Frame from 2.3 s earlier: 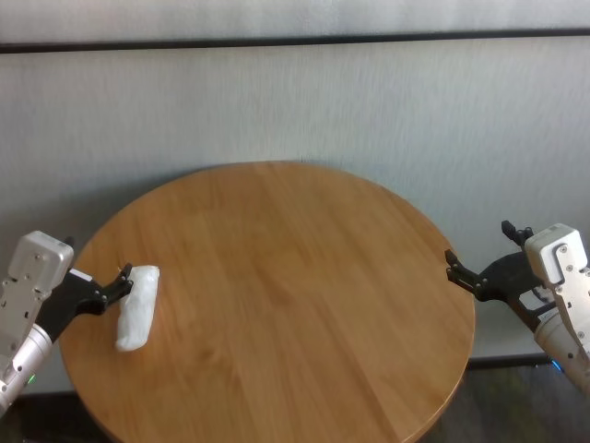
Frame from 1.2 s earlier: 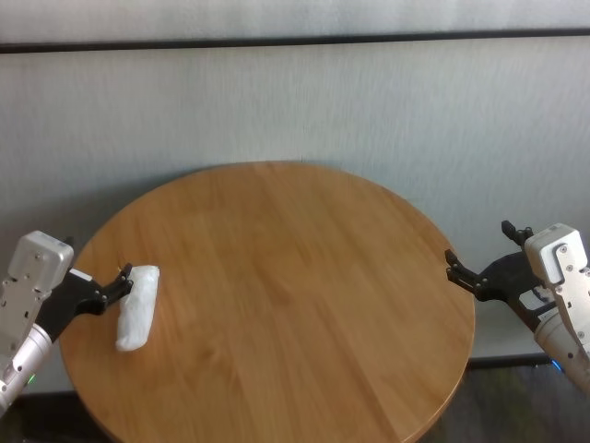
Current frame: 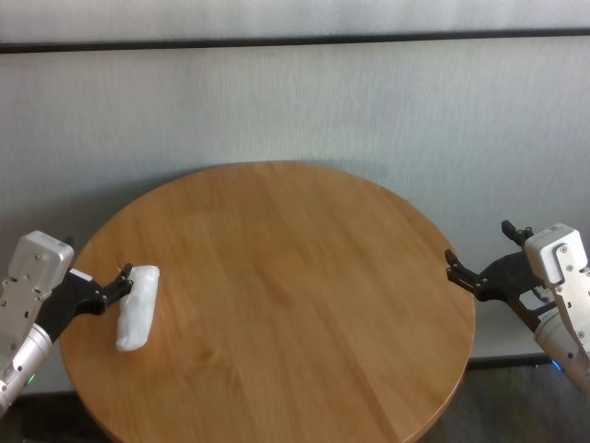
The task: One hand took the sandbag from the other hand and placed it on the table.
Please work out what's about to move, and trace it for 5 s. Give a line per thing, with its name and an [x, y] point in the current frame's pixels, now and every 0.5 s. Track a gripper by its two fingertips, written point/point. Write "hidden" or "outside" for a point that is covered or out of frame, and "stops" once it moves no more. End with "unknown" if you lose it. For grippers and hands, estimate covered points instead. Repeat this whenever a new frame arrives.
robot's left gripper: [74, 225]/[127, 252] [74, 225]/[127, 252] [77, 231]/[130, 256] [83, 242]/[137, 258] [89, 256]/[142, 267] [100, 272]/[153, 287] [112, 290]/[163, 307] [111, 300]/[162, 314] [109, 300]/[160, 312] [112, 301]/[162, 313] [114, 303]/[164, 315]

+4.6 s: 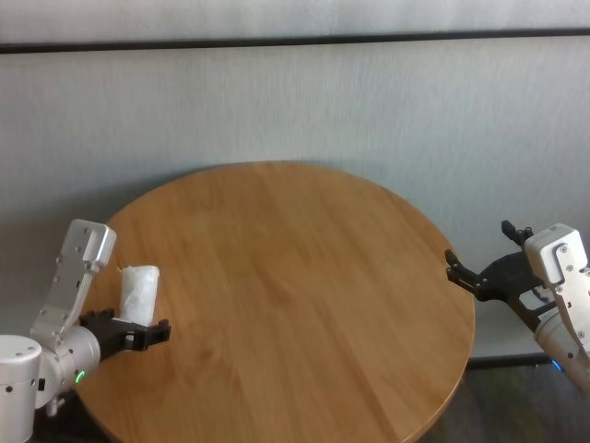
robot's left gripper: [113, 302]/[163, 314] [114, 303]/[164, 316] [114, 301]/[164, 313] [113, 298]/[163, 310] [114, 298]/[162, 310] [120, 300]/[157, 309] [125, 301]/[151, 307] stops

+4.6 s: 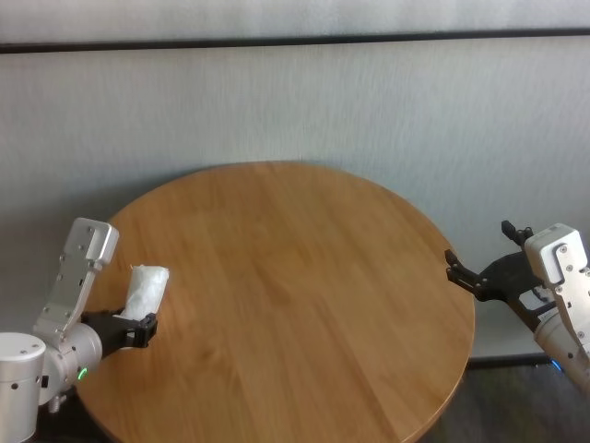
white sandbag: [143, 306] [132, 307] [121, 307] [122, 287] [192, 244] [240, 223] [285, 206] [316, 204] [340, 203] stops
robot's left gripper: [127, 302]/[149, 307] [126, 302]/[148, 307] [107, 302]/[130, 306] [115, 278]/[138, 284] [175, 242]/[196, 252] [227, 219]/[247, 231] [271, 198]/[289, 212] [306, 193]/[324, 210] [325, 197]/[342, 215] stops

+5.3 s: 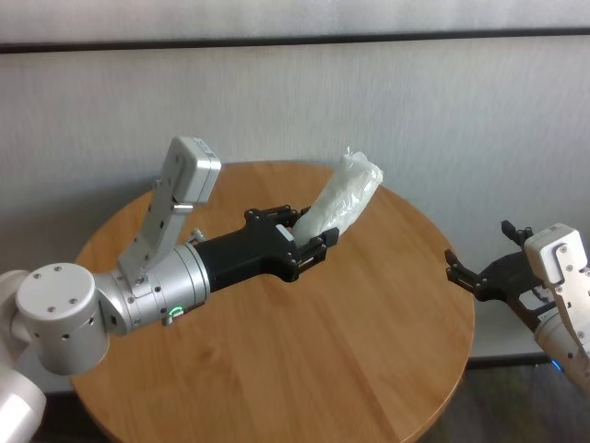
robot's right gripper: [448, 249]/[498, 223] [448, 249]/[498, 223] [450, 243]/[501, 219] [454, 220]/[505, 203] [456, 205]/[501, 193] [453, 198]/[491, 194] [446, 187]/[472, 194] [427, 186]/[447, 200] [405, 185]/[424, 201] [389, 181]/[409, 196] [370, 195]/[393, 207]

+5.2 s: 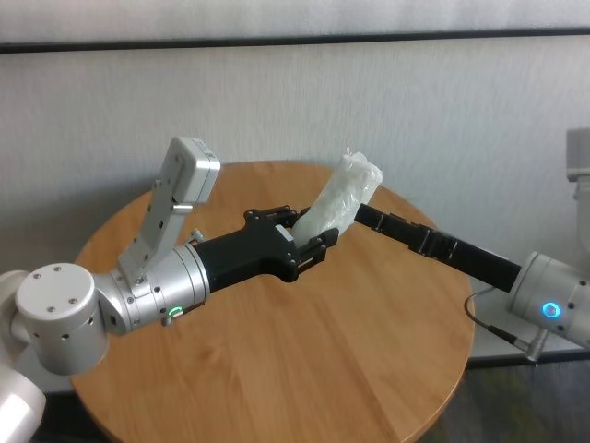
robot's right gripper: [363, 200]/[388, 210] [351, 198]/[380, 209] [343, 192]/[373, 203] [342, 183]/[372, 197] [339, 179]/[369, 194] [335, 178]/[366, 193] [331, 177]/[362, 192] [329, 175]/[361, 190] [327, 172]/[359, 187] [329, 173]/[357, 186] [333, 175]/[353, 184]

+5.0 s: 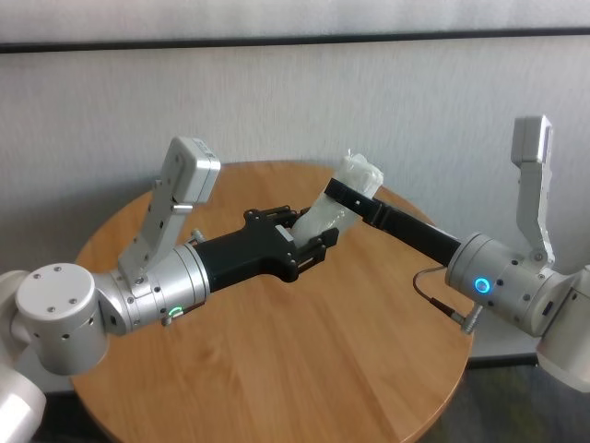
robot's left gripper: [322, 197]/[340, 215] [322, 197]/[340, 215] [322, 197]/[340, 215] [322, 197]/[340, 215] [322, 197]/[340, 215] [322, 197]/[340, 215] [322, 197]/[340, 215] [322, 196]/[340, 215] [321, 196]/[340, 215] [319, 192]/[345, 219] [313, 187]/[350, 226]
robot's right gripper: [333, 175]/[353, 184] [334, 175]/[352, 184] [334, 175]/[352, 184] [334, 175]/[352, 184] [334, 175]/[352, 184] [334, 175]/[352, 184] [334, 176]/[352, 184] [329, 179]/[347, 187] [323, 182]/[341, 190] [326, 181]/[345, 190] [330, 180]/[348, 189]

